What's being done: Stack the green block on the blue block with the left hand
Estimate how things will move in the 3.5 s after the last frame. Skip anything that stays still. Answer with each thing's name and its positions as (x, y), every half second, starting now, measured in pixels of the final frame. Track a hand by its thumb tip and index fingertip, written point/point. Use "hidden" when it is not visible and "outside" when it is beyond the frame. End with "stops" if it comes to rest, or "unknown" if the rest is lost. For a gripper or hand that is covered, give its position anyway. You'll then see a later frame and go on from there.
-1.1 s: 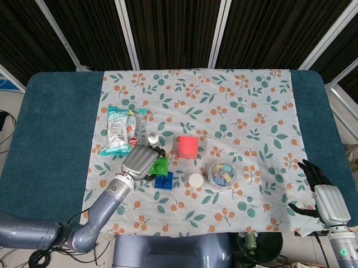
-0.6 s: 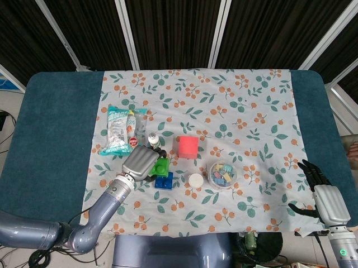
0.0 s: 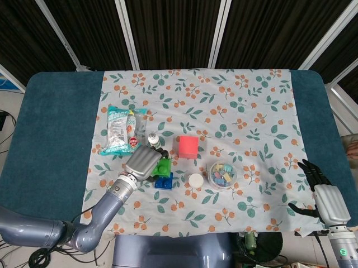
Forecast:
blue block: (164, 180) (164, 180) (164, 181) (164, 181) (163, 182) (159, 180) (153, 175) (153, 175)
left robot hand: (157, 178)/(167, 157) (159, 178)/(169, 159) (159, 179)/(169, 161) (158, 181)/(171, 162) (158, 181)/(171, 162) (157, 179)/(172, 157) (151, 177)/(167, 148) (144, 178)/(160, 146)

